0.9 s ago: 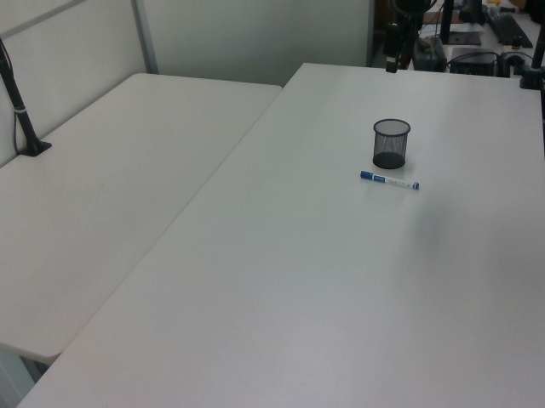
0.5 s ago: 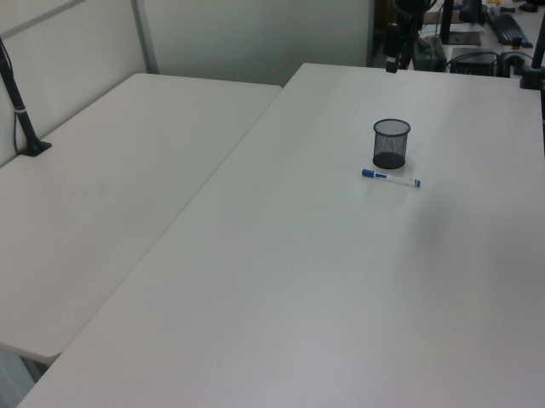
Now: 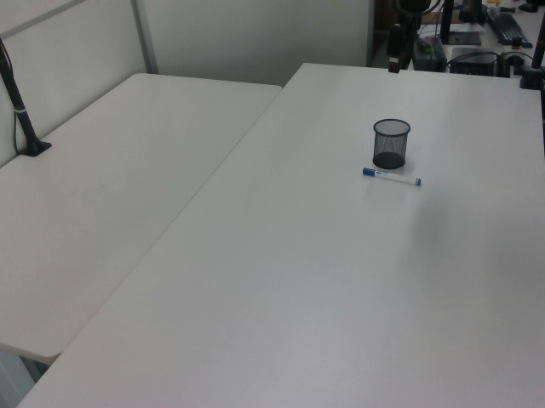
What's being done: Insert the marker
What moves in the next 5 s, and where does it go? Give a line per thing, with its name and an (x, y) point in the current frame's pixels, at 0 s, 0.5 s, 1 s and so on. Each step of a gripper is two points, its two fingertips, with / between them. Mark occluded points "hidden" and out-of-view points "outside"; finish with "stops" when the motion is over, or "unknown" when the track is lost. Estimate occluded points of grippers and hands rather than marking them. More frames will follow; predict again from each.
blue and white marker: (392, 177) (392, 177) (392, 177) (392, 177) (392, 177) (390, 179) (385, 123) (399, 88) (387, 103) (382, 121) (384, 130)
gripper: (406, 55)/(394, 72) (408, 91)/(405, 111) (379, 151)/(367, 171) (371, 164)/(360, 182) (369, 171)/(360, 184) (365, 175)/(362, 179) (358, 115)/(354, 118) (377, 72)/(374, 76) (366, 83)/(363, 86) (359, 102)/(355, 105) (365, 107)/(361, 111)

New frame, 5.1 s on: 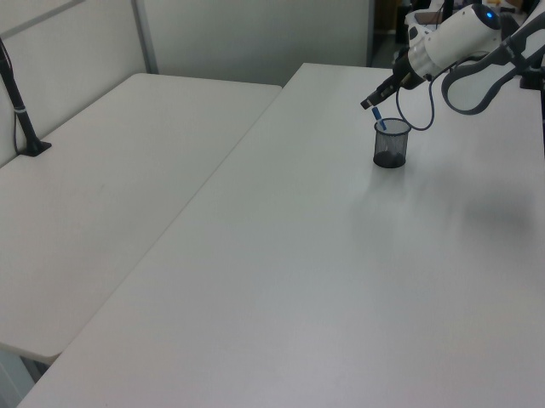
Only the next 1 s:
gripper: (368, 101)/(363, 107) (379, 88)/(363, 101) (398, 56)/(381, 70)

